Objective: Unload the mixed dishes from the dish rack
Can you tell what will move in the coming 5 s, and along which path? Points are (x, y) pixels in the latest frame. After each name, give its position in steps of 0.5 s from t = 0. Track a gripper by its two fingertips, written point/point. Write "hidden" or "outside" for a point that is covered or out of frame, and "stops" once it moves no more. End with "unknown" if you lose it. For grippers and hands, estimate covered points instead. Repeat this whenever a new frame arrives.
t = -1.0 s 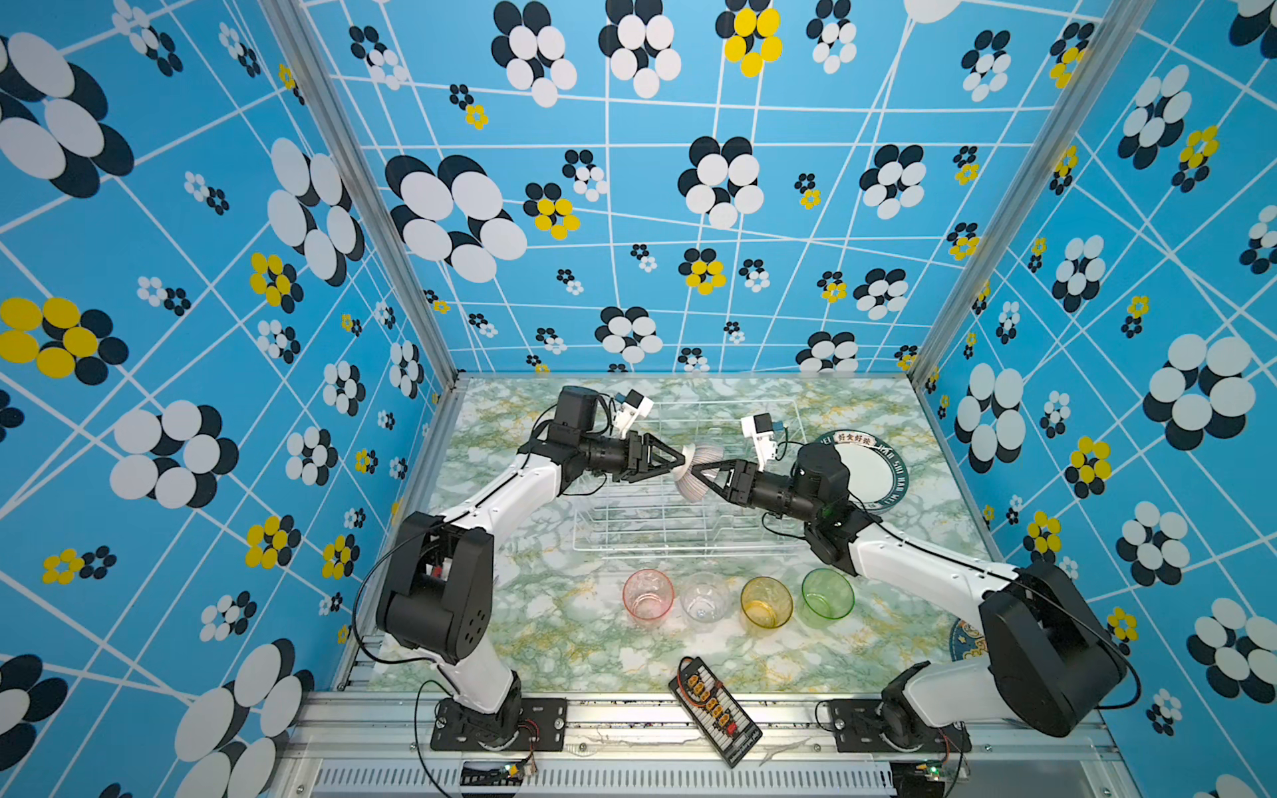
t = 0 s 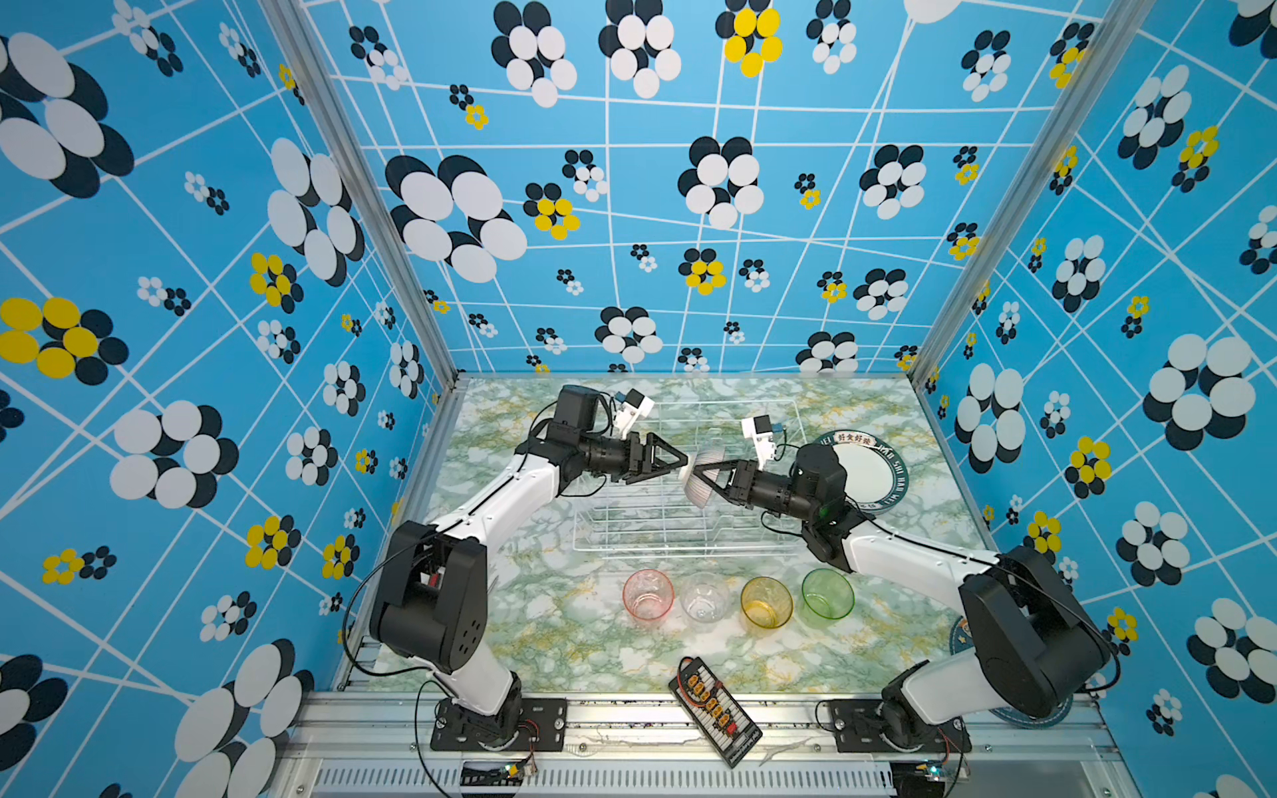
translucent mauve glass cup: (706, 479) hidden hidden hidden hidden (589, 594) stops
robot's left gripper: (671, 467)/(686, 460) (577, 447)/(610, 446) (529, 459)/(565, 453) (493, 454)/(532, 445) (489, 450)/(529, 441) (493, 449)/(532, 441) (496, 449)/(533, 441) (497, 447)/(534, 440) (500, 450)/(537, 442) (499, 459)/(547, 447) (521, 463)/(572, 460)
robot's right gripper: (695, 469)/(696, 470) (697, 475)/(699, 475) (631, 582)/(632, 578) (592, 655)/(592, 651) (586, 647)/(585, 643) (594, 629)/(593, 625) (595, 623)/(594, 619) (595, 628)/(593, 613) (588, 627)/(585, 606) (636, 556)/(644, 526) (795, 469)/(833, 457)

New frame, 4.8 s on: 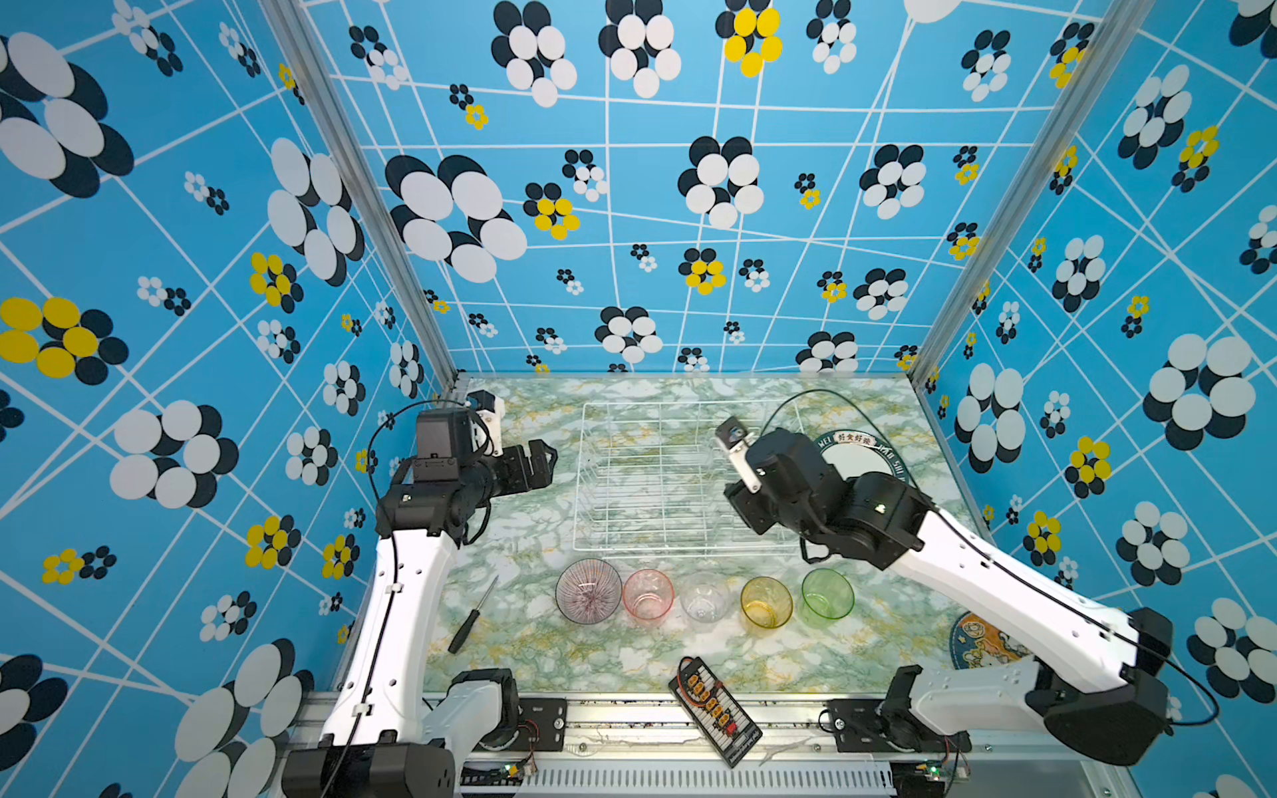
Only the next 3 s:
robot's left gripper: (506, 463)/(555, 454) (526, 474)/(574, 472) (524, 476)/(570, 479) stops
robot's right gripper: (727, 487)/(756, 463) (827, 482)/(865, 479) (836, 484)/(874, 484) (860, 488)/(903, 495) (878, 495)/(919, 509) (871, 487)/(909, 501) (840, 476)/(889, 485)

